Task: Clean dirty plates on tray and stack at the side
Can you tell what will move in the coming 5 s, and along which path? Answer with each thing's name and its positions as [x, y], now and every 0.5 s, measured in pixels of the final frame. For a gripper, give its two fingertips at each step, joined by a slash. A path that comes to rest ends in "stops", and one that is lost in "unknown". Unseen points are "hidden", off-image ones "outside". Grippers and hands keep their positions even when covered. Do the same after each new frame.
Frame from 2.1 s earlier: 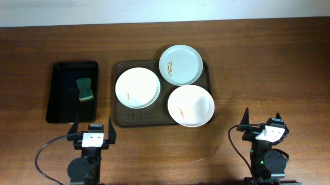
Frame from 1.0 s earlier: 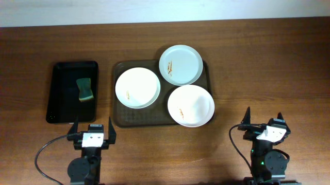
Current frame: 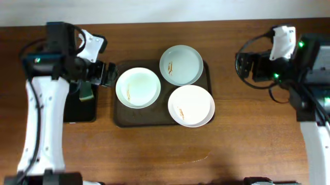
green and yellow sponge: [85, 89] [85, 89] [86, 90] [91, 86] [97, 80] [129, 97] [130, 92] [130, 90] [121, 86] [108, 82] [95, 79]
cream white plate: [138, 88] [138, 88] [136, 90] [136, 90] [136, 91] [136, 92] [136, 88] [136, 91] [136, 91] [150, 78] [164, 66]
robot's left gripper: [91, 68]/[117, 74] [53, 79]/[78, 67] [73, 86]/[90, 78] [87, 89]/[91, 88] [81, 80]/[81, 80] [130, 93]/[130, 93] [125, 84]/[125, 84] [123, 100]/[123, 100] [120, 80]/[120, 80] [93, 74]/[93, 74] [93, 73]/[93, 73]
robot's right gripper: [235, 55]/[264, 51] [152, 84]/[162, 83] [157, 88]/[157, 88] [157, 88]/[157, 88] [157, 88]/[157, 88] [156, 89]/[157, 89] [157, 88]/[157, 88] [156, 90]/[156, 89] [155, 90]/[158, 90] [172, 79]/[172, 79] [175, 68]/[175, 68]

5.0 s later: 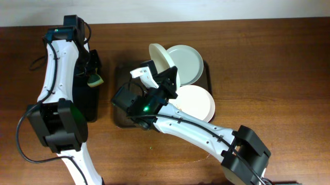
green and yellow sponge: [95, 79] [96, 79] [110, 76] [123, 73] [123, 74] [124, 77] [126, 90] [128, 103] [129, 108] [135, 102] [142, 98]
cream white plate: [164, 66] [205, 44] [250, 65] [249, 83] stops
pale pink plate: [191, 106] [191, 106] [191, 106] [191, 106] [189, 105] [182, 103] [163, 104] [145, 104] [141, 103] [142, 101] [143, 99]
robot's left gripper: [93, 73]/[93, 73] [93, 73]/[93, 73] [116, 67]/[116, 67] [123, 67]/[123, 67] [124, 67]/[124, 67] [123, 70]/[123, 70] [122, 75]/[122, 75] [135, 91]/[135, 91] [142, 90]/[142, 90] [142, 89]/[142, 89] [141, 101]/[141, 101]
robot's right gripper: [175, 68]/[175, 68] [202, 42]/[202, 42] [285, 79]/[285, 79] [251, 75]/[266, 83] [209, 105]/[212, 105] [188, 101]/[189, 101] [164, 99]/[167, 99] stops

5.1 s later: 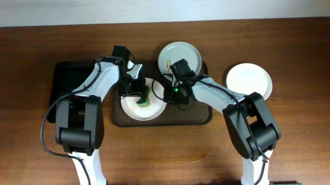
green and yellow sponge: [144, 98] [148, 100] [130, 106] [131, 92] [127, 74] [120, 71] stops
pale pink plate: [143, 99] [144, 98] [143, 102] [143, 100] [157, 98] [173, 79] [169, 70] [203, 72] [255, 75] [250, 83] [250, 83]
pale blue plate: [179, 62] [179, 62] [179, 62] [179, 62] [179, 62] [179, 62] [179, 62] [179, 62] [179, 62] [179, 62] [176, 70]
robot's left gripper: [145, 94]/[145, 94] [150, 94]/[150, 94] [151, 96]/[151, 96] [137, 107]/[137, 107] [121, 69]/[121, 69] [120, 68]/[120, 68] [119, 68]/[119, 68] [120, 69]/[120, 69] [120, 69]/[120, 69] [120, 69]/[120, 69] [125, 69]/[125, 69]
robot's right gripper: [165, 100]/[165, 100] [165, 100]/[165, 101] [165, 101]/[165, 101] [165, 101]/[165, 101] [171, 101]/[171, 101] [207, 74]/[208, 74] [189, 68]/[189, 68] [271, 62]/[271, 62] [272, 82]/[278, 87] [208, 62]/[217, 65] [198, 75]/[201, 77]

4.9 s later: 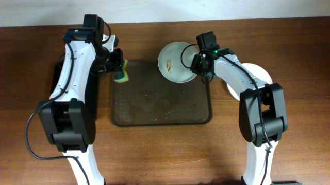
green and yellow sponge: [122, 71] [124, 71] [125, 71] [132, 74] [141, 95] [152, 96] [138, 100] [139, 101] [140, 99] [140, 94] [139, 89]
pale blue plate: [179, 62] [165, 91] [164, 92] [154, 91] [152, 89] [153, 90] [151, 96] [151, 97] [151, 95] [151, 93] [154, 88]
robot's left gripper: [122, 69]/[122, 69] [124, 68]/[124, 68] [125, 68]/[125, 68] [131, 70]/[131, 70] [143, 93]/[143, 93] [154, 93]/[154, 93] [135, 96]/[135, 96] [134, 89]/[134, 89] [147, 85]/[147, 85] [154, 93]/[154, 93] [140, 102]/[140, 102]
robot's right gripper: [196, 69]/[202, 70] [183, 98]/[187, 99] [179, 87]/[183, 87] [174, 93]/[174, 93] [172, 95]/[172, 95] stops

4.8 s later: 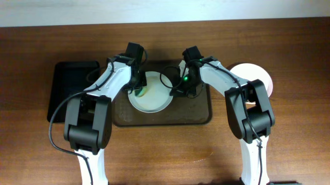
green and yellow sponge: [140, 91] [136, 86] [132, 80] [128, 76] [128, 75] [108, 75] [80, 82] [82, 92] stops
pale blue plate: [151, 92] [162, 82] [173, 71] [191, 64] [235, 71] [256, 78] [250, 82] stops
robot's left gripper: [136, 87]/[136, 87] [125, 72]/[125, 72] [129, 75]/[129, 75] [129, 74]/[129, 74] [128, 74]/[128, 74] [121, 74]/[121, 74] [63, 83]/[86, 76] [51, 69]/[80, 58] stops
robot's right gripper: [172, 95]/[172, 95] [172, 96]/[173, 96] [216, 78]/[216, 78] [194, 64]/[194, 64] [236, 69]/[236, 69] [263, 83]/[274, 91] [230, 81]/[249, 90] [264, 65]/[296, 74] [260, 94]/[291, 101] [240, 106]/[266, 106] [235, 110]/[259, 112]

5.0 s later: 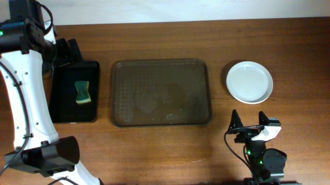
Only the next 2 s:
robot's left gripper: [51, 69]/[80, 58] [28, 49]/[62, 36] [50, 110]/[81, 99] [65, 124]/[92, 115] [67, 124]/[94, 115]

